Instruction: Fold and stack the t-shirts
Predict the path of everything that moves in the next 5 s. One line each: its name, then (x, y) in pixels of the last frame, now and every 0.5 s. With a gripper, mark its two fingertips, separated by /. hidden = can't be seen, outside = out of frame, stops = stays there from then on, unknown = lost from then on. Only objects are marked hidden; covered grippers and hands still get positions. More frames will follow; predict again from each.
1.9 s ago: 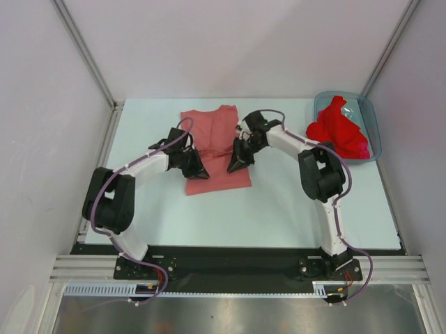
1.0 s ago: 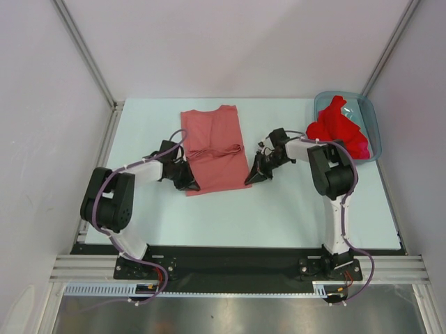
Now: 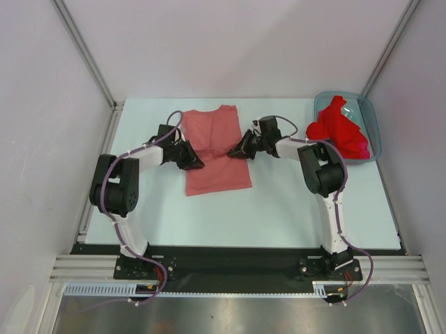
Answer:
robot's left gripper: (202, 166)/(204, 165) (204, 159)/(206, 157) (193, 151)/(197, 148) (193, 155)/(197, 152) (197, 161)/(199, 159) (195, 154)/(199, 150) (211, 151)/(214, 148) (218, 149)/(221, 146) (209, 145)/(215, 141) (204, 181)/(206, 179) (200, 187)/(203, 185)
robot's right gripper: (229, 155)/(229, 155) (230, 150)/(230, 150) (237, 131)/(238, 132) (229, 146)/(231, 147) (233, 147)/(233, 147) (240, 136)/(240, 136) (233, 137)/(234, 138) (235, 182)/(235, 182) (240, 173)/(240, 173) (231, 149)/(231, 149) (240, 140)/(240, 140)

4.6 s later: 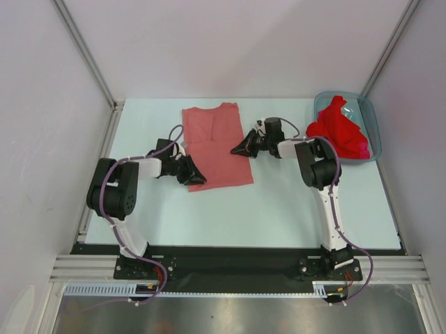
salmon pink t-shirt: (216, 148) (216, 148) (216, 148) (216, 148) (216, 148) (216, 148) (216, 148) (216, 148) (216, 148) (216, 148) (219, 160)
robot's left gripper: (204, 182)/(206, 180) (197, 187)/(202, 184) (200, 184)/(203, 182) (200, 189)/(202, 188) (197, 192)/(199, 190) (185, 194)/(194, 187) (187, 195)/(193, 189) (187, 192)/(192, 187) stops
robot's right gripper: (232, 152)/(232, 152) (243, 140)/(243, 140) (223, 150)/(223, 150) (218, 184)/(218, 184) (239, 191)/(239, 191) (254, 182)/(260, 186) (252, 178)/(258, 183) (251, 178)/(257, 183) (248, 178)/(255, 183) (247, 178)/(252, 182) (250, 181)/(250, 181)

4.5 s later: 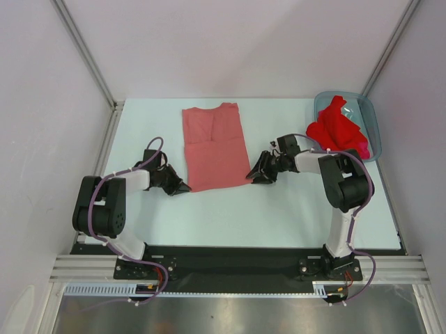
salmon pink t-shirt: (216, 148) (219, 160) (222, 173) (224, 181) (224, 177) (223, 165) (222, 158) (222, 156) (222, 153) (222, 151) (223, 149)
robot's left gripper: (190, 189)/(190, 189) (189, 190)/(189, 190) (191, 210)/(191, 210) (193, 227)/(193, 227) (191, 200)/(191, 200) (188, 162)/(188, 162) (189, 145)/(189, 145) (188, 141)/(188, 141) (189, 138)/(189, 138) (187, 137)/(187, 137) (178, 129)/(185, 124)
robot's right gripper: (247, 178)/(252, 182) (250, 181)/(250, 181) (256, 200)/(256, 200) (265, 217)/(265, 217) (261, 194)/(261, 194) (247, 153)/(247, 153) (243, 136)/(243, 136) (240, 132)/(240, 132) (242, 130)/(242, 130) (243, 130)/(243, 130) (250, 116)/(255, 122)

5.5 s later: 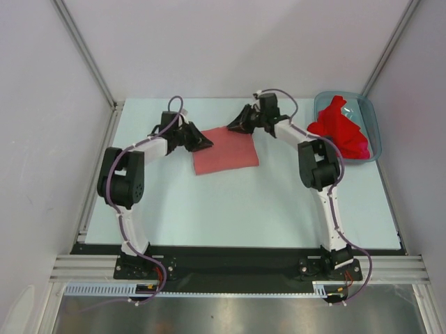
salmon pink t-shirt: (223, 148) (227, 146) (238, 138) stops
robot's left gripper: (211, 144)/(212, 143) (212, 149)/(212, 149) (208, 125)/(209, 123) (203, 127)/(207, 122) (234, 146)/(234, 145) (220, 154)/(220, 153) (230, 153)/(231, 152) (225, 158)/(227, 157) (210, 126)/(212, 123) (213, 128)/(215, 125) (211, 128)/(216, 120)
robot's right gripper: (229, 128)/(230, 129) (234, 128)/(235, 128) (246, 116)/(246, 117) (248, 104)/(250, 109) (242, 136)/(242, 136) (256, 137)/(256, 137) (235, 136)/(235, 136) (258, 143)/(258, 143) (241, 109)/(242, 110) (246, 116)/(246, 117) (262, 111)/(263, 113)

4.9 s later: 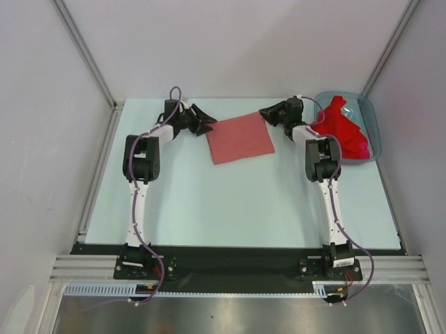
salmon pink t-shirt: (239, 138) (239, 138) (239, 138) (239, 138) (239, 138) (239, 138) (239, 138) (223, 141) (181, 142) (160, 132) (154, 125)
robot's left gripper: (212, 128)/(216, 121) (188, 124)/(202, 116) (194, 137)/(208, 130) (201, 137)/(212, 130) (206, 137)/(214, 131) (210, 137)/(214, 133) (212, 136)/(212, 136) (199, 141)/(199, 141) (152, 139)/(152, 139) (131, 118)/(131, 118) (129, 113)/(129, 113)
robot's right gripper: (261, 111)/(261, 113) (263, 102)/(266, 107) (276, 108)/(282, 113) (278, 119)/(284, 125) (279, 117)/(284, 123) (279, 118)/(284, 124) (280, 118)/(285, 124) (281, 121)/(286, 127) (272, 126)/(277, 132) (261, 139)/(267, 145) (257, 143)/(264, 149)

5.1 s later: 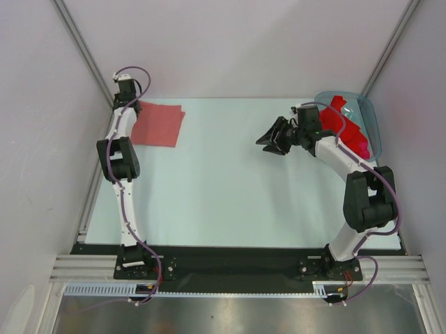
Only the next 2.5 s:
robot's left gripper: (128, 110)/(128, 110) (125, 109)/(125, 109) (121, 109)/(126, 106) (114, 116)/(128, 108) (158, 149)/(178, 143) (179, 212)/(191, 207)
robot's right gripper: (257, 143)/(263, 149) (255, 143)/(261, 149) (254, 143)/(260, 149) (257, 146)/(265, 152) (278, 183)/(286, 189) (280, 232)/(289, 241)

